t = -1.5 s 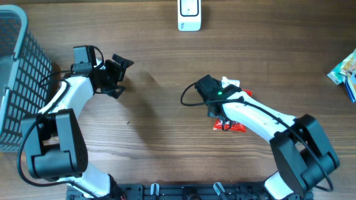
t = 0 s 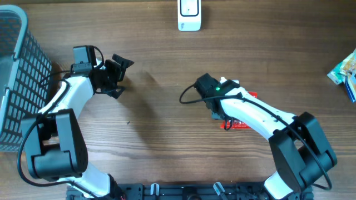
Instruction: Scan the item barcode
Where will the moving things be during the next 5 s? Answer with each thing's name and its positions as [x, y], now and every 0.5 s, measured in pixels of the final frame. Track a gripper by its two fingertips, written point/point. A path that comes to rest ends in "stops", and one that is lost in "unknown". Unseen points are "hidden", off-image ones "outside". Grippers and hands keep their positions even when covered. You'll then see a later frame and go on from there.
red snack packet: [238, 110] [209, 114] [179, 117] [196, 113] [196, 113] [205, 114] [217, 116] [223, 118] [226, 115] [228, 105] [227, 101]
robot's right gripper: [234, 112]/[235, 112] [179, 101]/[179, 101] [184, 118]/[184, 119] [214, 106]/[227, 112] [186, 103]/[186, 103] [199, 115]/[199, 115] [206, 114]/[207, 114] [218, 116]/[219, 117] [222, 117]/[222, 117] [223, 90]/[226, 94] [242, 91]/[251, 96]

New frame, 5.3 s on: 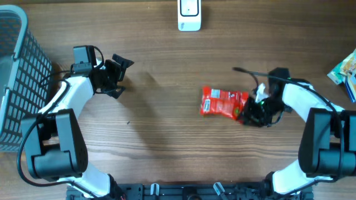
red snack packet: [224, 103] [223, 104] [222, 106] [214, 109] [206, 112] [201, 114] [201, 114] [201, 114] [201, 114] [202, 116] [203, 117]
robot's left gripper: [125, 86]/[133, 64] [125, 86]/[133, 64] [125, 86]/[133, 64] [125, 86]/[133, 64] [125, 86]/[133, 64] [125, 86]/[133, 64] [129, 94]/[137, 71] [171, 110]/[187, 99] [186, 111]/[186, 111] [193, 112]/[193, 112] [194, 113]/[194, 113]
robot's right gripper: [237, 120]/[243, 123] [236, 80]/[253, 82] [232, 97]/[242, 101] [221, 105]/[239, 111] [209, 107]/[220, 110] [204, 111]/[216, 116] [204, 110]/[216, 116] [203, 110]/[216, 115] [203, 110]/[216, 115] [204, 112]/[216, 118] [203, 116]/[213, 122]

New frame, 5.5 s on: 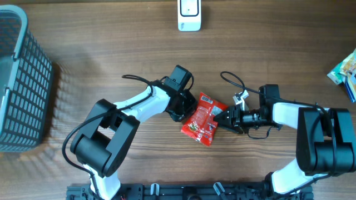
red snack packet: [204, 119] [208, 121] [214, 113] [224, 91] [224, 30] [203, 12] [191, 2] [288, 12] hidden hidden hidden
robot's left gripper: [194, 113]/[194, 113] [201, 116]/[201, 116] [202, 117]/[202, 117] [163, 102]/[167, 99] [135, 105]/[155, 90] stops
robot's right gripper: [214, 120]/[219, 125] [213, 120]/[217, 128] [215, 124]/[215, 125] [228, 98]/[229, 99] [235, 19]/[237, 19] [204, 3]/[205, 2] [193, 4]/[194, 3] [275, 1]/outside outside [354, 62]/outside [311, 54]/[338, 42]

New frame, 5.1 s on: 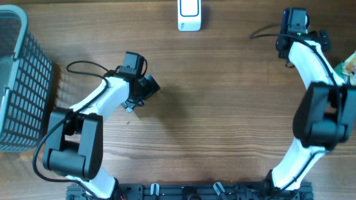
robot's right gripper: [297, 50]/[325, 42] [247, 73]/[276, 79] [235, 93]/[261, 108] [233, 98]/[261, 108] [234, 102]/[260, 98] [249, 109]/[277, 105] [250, 104]/[278, 98] [251, 104]/[279, 100] [255, 103]/[286, 100] stops

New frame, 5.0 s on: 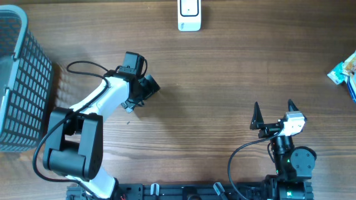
robot's left gripper: [135, 105]/[155, 90] [140, 88]/[164, 85] [116, 104]/[142, 109] [105, 107]/[133, 112] [90, 108]/[119, 105] [89, 107]/[119, 106] [86, 107]/[117, 106] [80, 109]/[111, 105] [82, 109]/[112, 105] stops

